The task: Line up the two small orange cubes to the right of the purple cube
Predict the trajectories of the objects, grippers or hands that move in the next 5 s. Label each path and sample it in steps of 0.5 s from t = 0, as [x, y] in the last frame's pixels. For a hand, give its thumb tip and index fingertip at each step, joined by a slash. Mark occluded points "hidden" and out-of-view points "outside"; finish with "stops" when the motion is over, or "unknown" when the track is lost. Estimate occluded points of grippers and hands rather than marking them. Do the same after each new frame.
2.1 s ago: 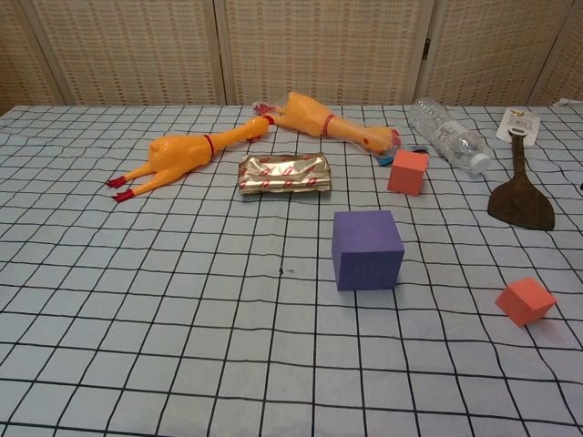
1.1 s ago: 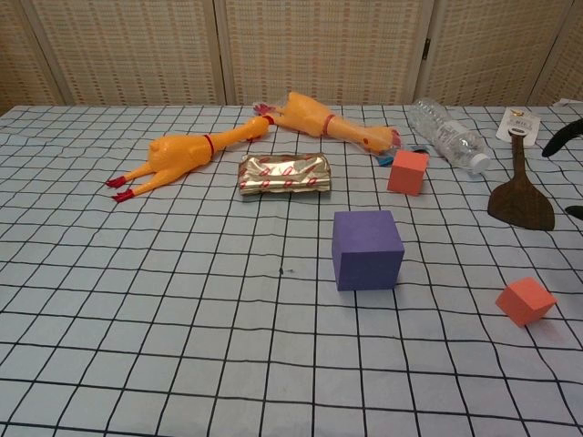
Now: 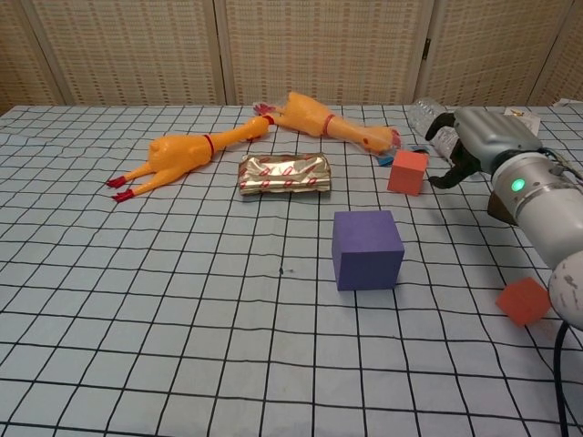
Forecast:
larger orange cube: [408, 172] [407, 172] [404, 172] [398, 173] [393, 169] [413, 171] [490, 202] [481, 243] [446, 256] [433, 252] [425, 250]
robot hand: [429, 179]/[427, 139] [418, 181]/[419, 143] [407, 193]/[409, 154] [396, 196]/[399, 155] [393, 191]/[394, 149] [415, 196]/[411, 148] [498, 229]/[479, 176] [491, 269]/[469, 218] [455, 283]/[435, 231] [440, 278]/[421, 227] [430, 277]/[412, 225]

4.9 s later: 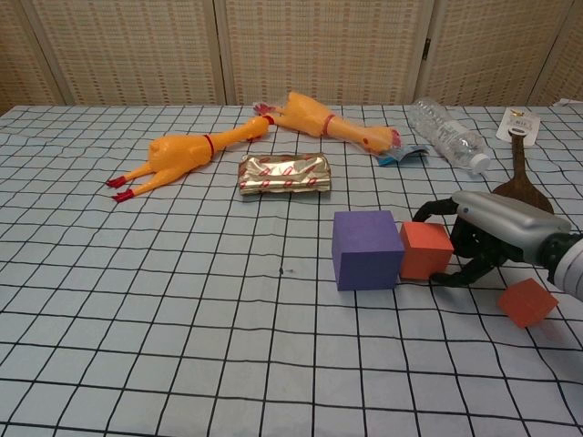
larger orange cube: [425, 250] [421, 250] [418, 251] [416, 251] [417, 249] [417, 249] [417, 249] [415, 249] [405, 251] [404, 255] [404, 258]
purple cube: [367, 249] [367, 249] [367, 249] [367, 249] [367, 249] [367, 249] [367, 249] [367, 249] [358, 252] stops
robot hand: [431, 277]/[413, 225] [426, 278]/[409, 226] [422, 277]/[407, 226] [421, 277]/[404, 226] [432, 271]/[409, 222] [458, 247]/[438, 215] [459, 227]/[439, 225] [440, 230]/[416, 226] [427, 235]/[401, 228] [426, 239]/[401, 232] [427, 242]/[403, 234]

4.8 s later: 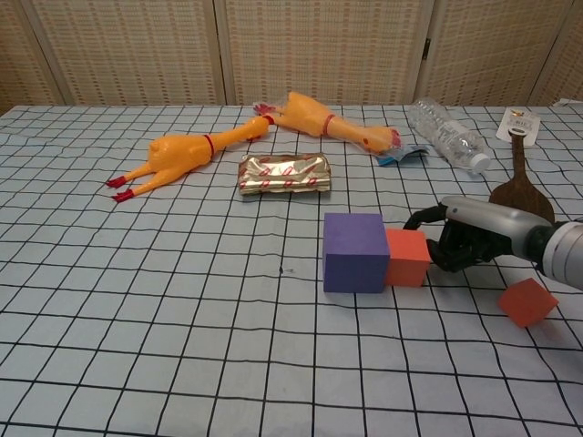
smaller orange cube: [527, 302] [527, 302] [527, 302] [527, 302] [526, 302] [525, 301] [526, 300] [526, 300] [525, 300] [521, 294] [490, 274]
robot hand: [427, 241]/[404, 233] [427, 243]/[402, 235] [435, 234]/[410, 222] [479, 240]/[449, 212] [526, 285]/[487, 246] [533, 303]/[488, 258] [546, 317]/[498, 268] [547, 329]/[502, 283] [543, 323]/[505, 283] [530, 308]/[509, 276] [494, 286]/[482, 256]

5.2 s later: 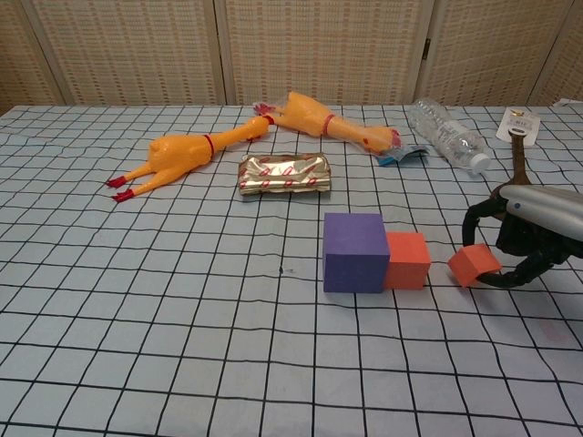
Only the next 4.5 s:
smaller orange cube: [475, 265] [458, 264] [454, 265] [447, 265] [445, 265] [443, 263] [443, 263] [441, 264] [433, 263] [431, 263]
robot hand: [477, 277]/[468, 247] [461, 276]/[454, 247] [455, 277]/[449, 248] [448, 277]/[442, 248] [445, 276]/[439, 248] [461, 262]/[441, 229] [483, 250]/[469, 247] [477, 255]/[465, 265] [469, 260]/[455, 271] [496, 244]/[476, 246]

